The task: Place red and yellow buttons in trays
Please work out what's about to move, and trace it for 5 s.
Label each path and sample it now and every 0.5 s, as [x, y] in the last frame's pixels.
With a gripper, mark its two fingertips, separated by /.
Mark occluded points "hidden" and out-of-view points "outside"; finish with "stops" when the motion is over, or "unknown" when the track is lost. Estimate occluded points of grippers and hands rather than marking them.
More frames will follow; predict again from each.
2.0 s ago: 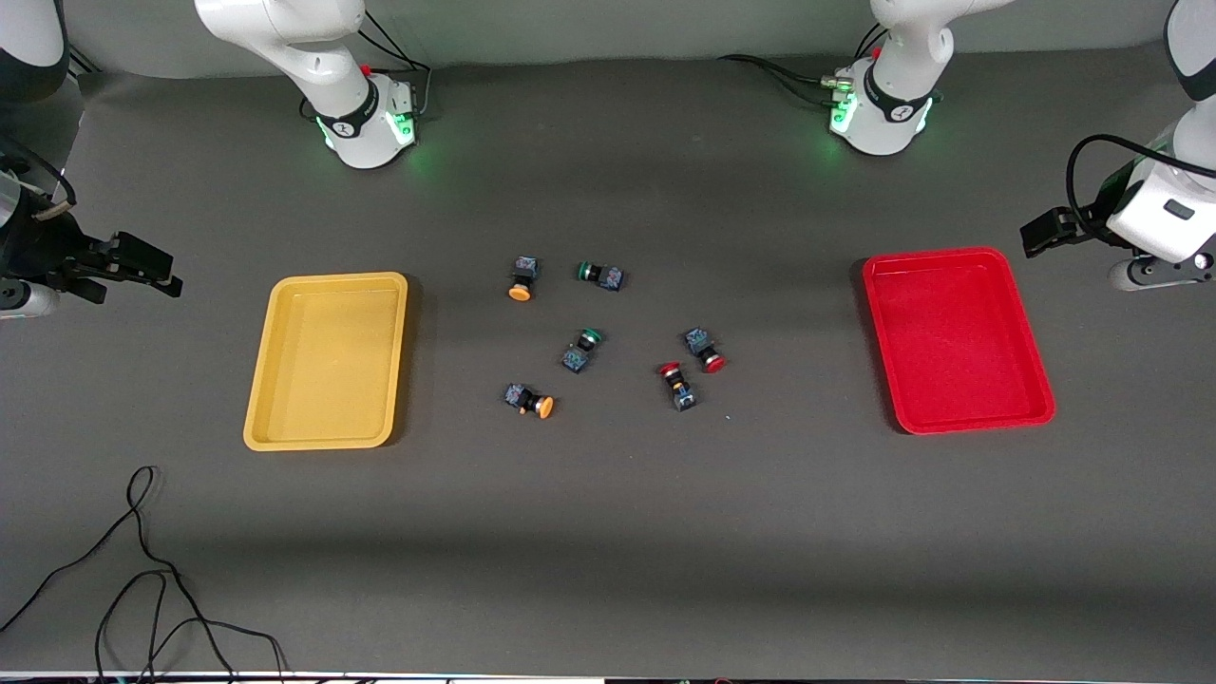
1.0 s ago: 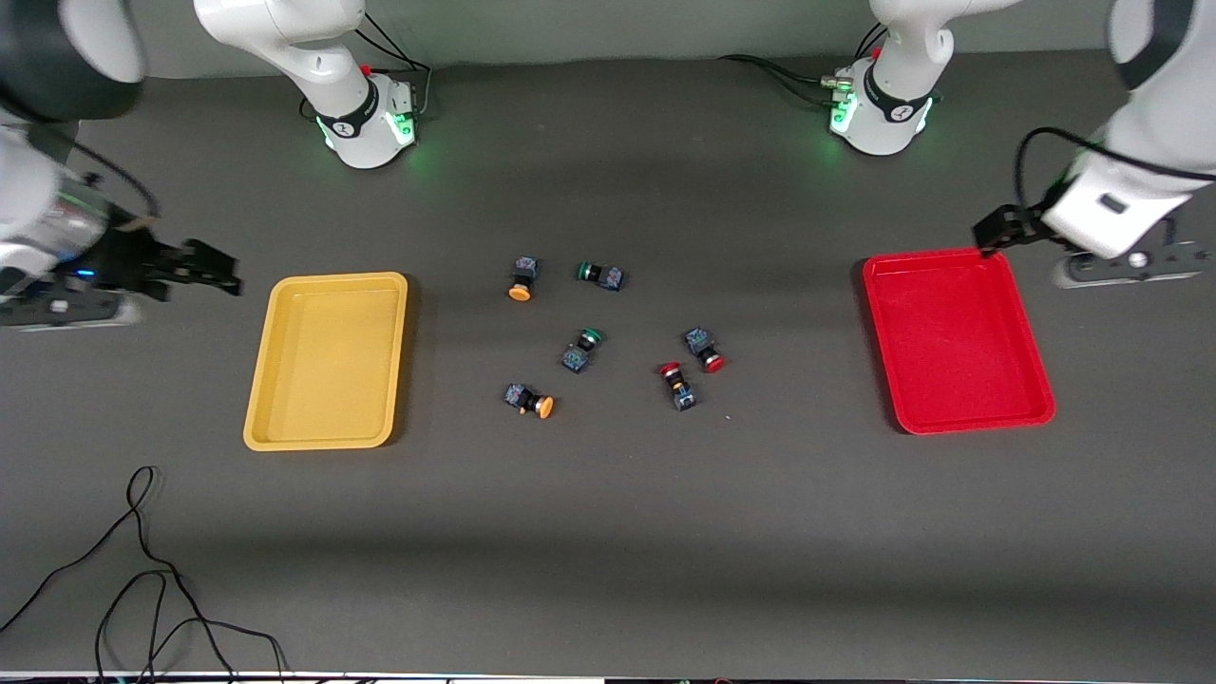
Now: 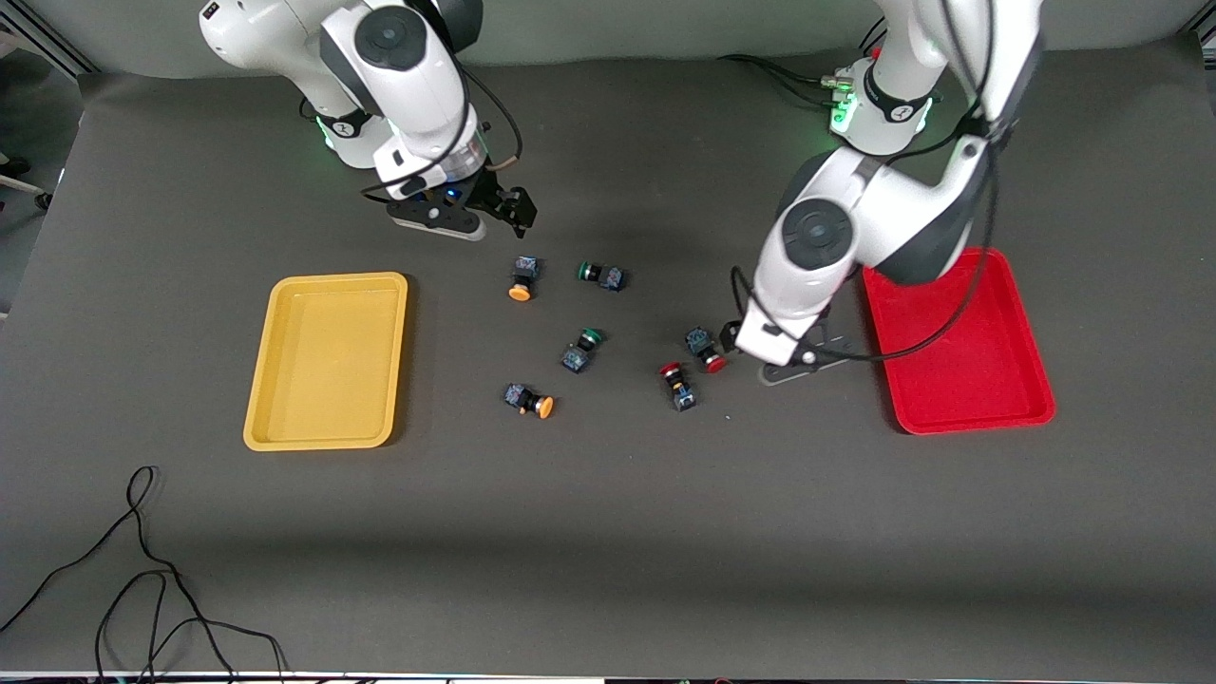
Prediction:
yellow push button: [523, 279] [523, 279] [523, 279] hidden hidden [420, 295] [244, 343] [259, 355] [283, 365] stops
red push button: [703, 348] [703, 348] hidden hidden hidden [899, 297] [911, 287] [922, 287] [913, 297] hidden [912, 298]
robot's left gripper: [741, 348]/[795, 330] [716, 368]/[763, 349] [701, 368]/[745, 347] [701, 360]/[722, 350] [763, 363]/[780, 356] [919, 312]/[940, 307] [907, 300]/[925, 296] [924, 301]/[942, 297] [909, 305]/[958, 293] [820, 341]/[875, 319] [684, 406]/[729, 379]
robot's right gripper: [466, 223]/[520, 234] [490, 259]/[537, 269] [501, 280]/[544, 289] [515, 286]/[535, 290] [503, 281]/[522, 285] [408, 302]/[432, 302] [230, 351]/[254, 347] [262, 367]/[281, 363] [268, 379]/[291, 374] [245, 391]/[294, 379] [249, 397]/[304, 384]

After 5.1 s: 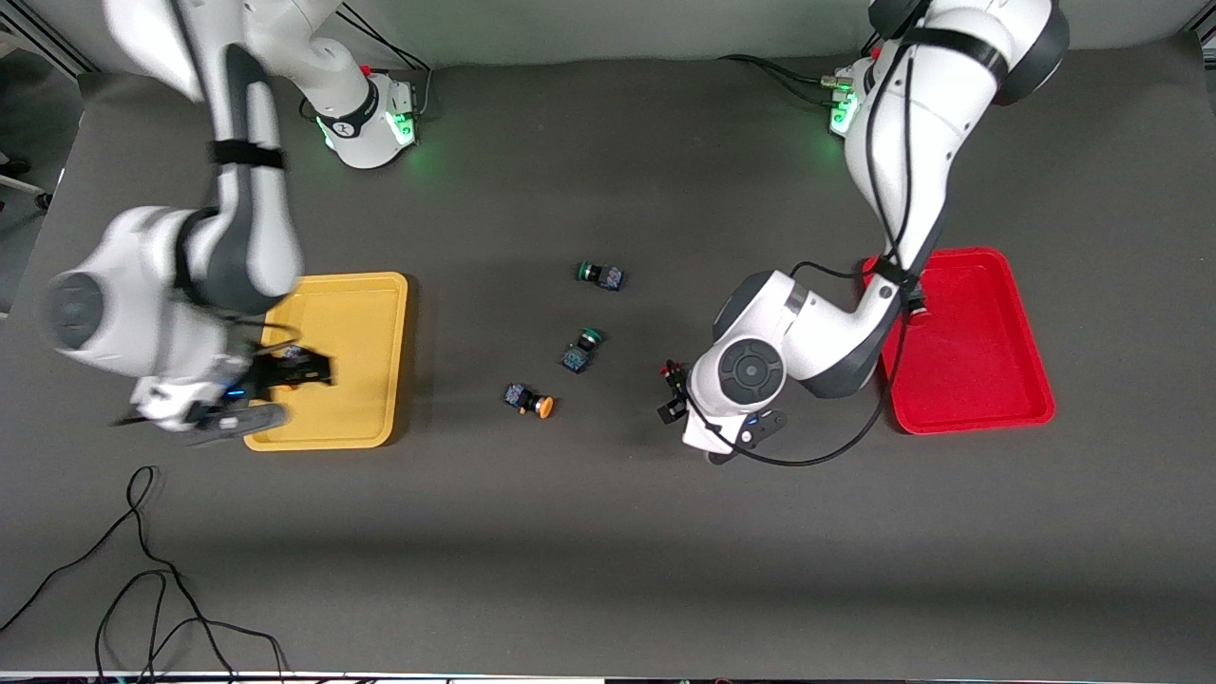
yellow push button: [528, 401] [528, 401] [528, 401] [528, 400] [527, 396] [526, 392] [449, 384] [355, 379] stops
red push button: [676, 386] [676, 386] [723, 380] [840, 365] [897, 354] [953, 342] stops
robot's left gripper: [677, 408]/[722, 381] [664, 400]/[696, 382] [702, 398]/[717, 389] [869, 371]/[889, 366] [966, 344]/[985, 343] [952, 341]/[976, 339] [998, 343]/[1059, 339] [1046, 304]/[1118, 295] [1037, 290]/[1114, 284] [1026, 284]/[1103, 279] [1022, 278]/[1098, 274]
robot's right gripper: [272, 396]/[327, 381] [427, 389]/[478, 361] [480, 419]/[518, 382] [502, 423]/[534, 386] [511, 418]/[526, 402] [505, 400]/[526, 387] [406, 381]/[432, 375] [323, 372]/[347, 372] [343, 374]/[364, 376] [323, 380]/[371, 384] [261, 364]/[319, 364]

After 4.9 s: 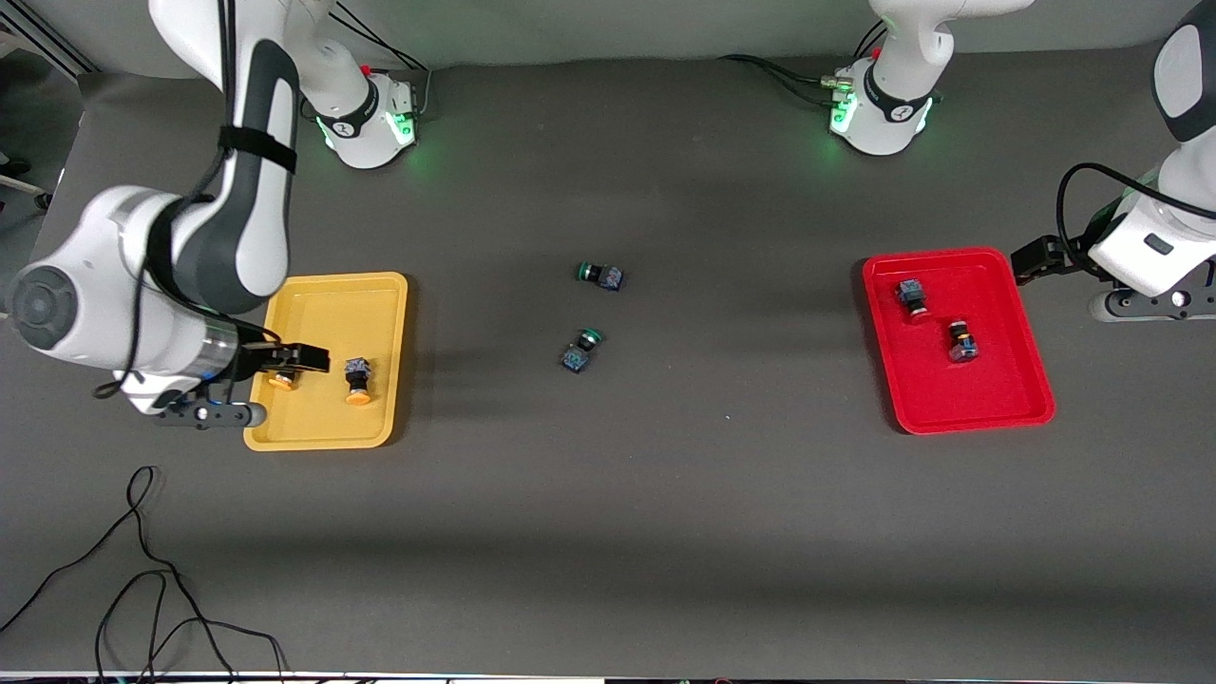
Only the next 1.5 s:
robot's right gripper: [269, 366]/[326, 366] [225, 356]/[291, 355] [192, 343]/[257, 341] [127, 316]/[194, 312]

